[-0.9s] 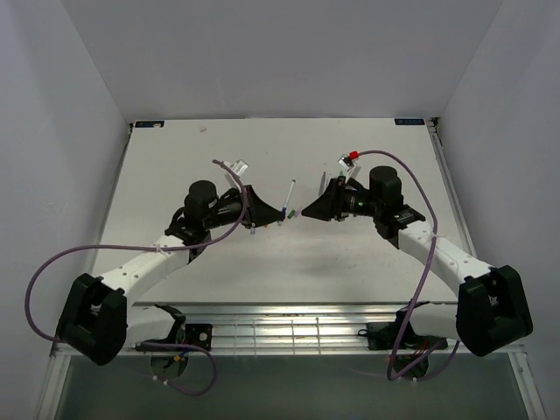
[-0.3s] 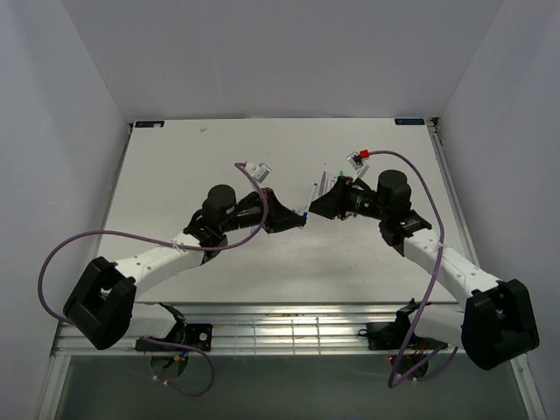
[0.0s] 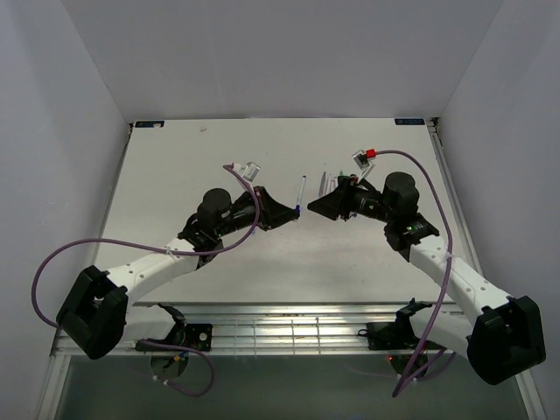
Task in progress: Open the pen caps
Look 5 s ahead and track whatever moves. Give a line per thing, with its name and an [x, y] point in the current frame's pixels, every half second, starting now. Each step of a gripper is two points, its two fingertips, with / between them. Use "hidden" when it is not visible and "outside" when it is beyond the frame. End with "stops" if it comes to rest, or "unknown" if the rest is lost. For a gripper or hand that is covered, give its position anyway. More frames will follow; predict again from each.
white pen body: [301, 193] [302, 196] [304, 191] [309, 189] [336, 194] [369, 202] [373, 206] [363, 202] [359, 199] stops
dark blue pen cap: [297, 211] [299, 213] [301, 209] [293, 219] hidden hidden hidden hidden hidden hidden [245, 227]
robot's left gripper: [298, 213]/[299, 213] [299, 215]/[300, 215] [302, 212]/[303, 213] [294, 224]/[293, 224] [270, 204]/[271, 204] [237, 229]/[238, 229] [241, 230]/[245, 229] [241, 228]/[253, 225] [237, 230]/[251, 226] [225, 226]/[247, 218] [237, 252]/[254, 241]
robot's right gripper: [308, 204]/[313, 202] [301, 201]/[306, 200] [294, 194]/[295, 194] [298, 191]/[298, 191] [331, 166]/[331, 166] [373, 197]/[374, 198] [369, 208]/[370, 208] [364, 201]/[368, 203] [360, 197]/[367, 200] [349, 203]/[372, 209] [332, 245]/[355, 247]

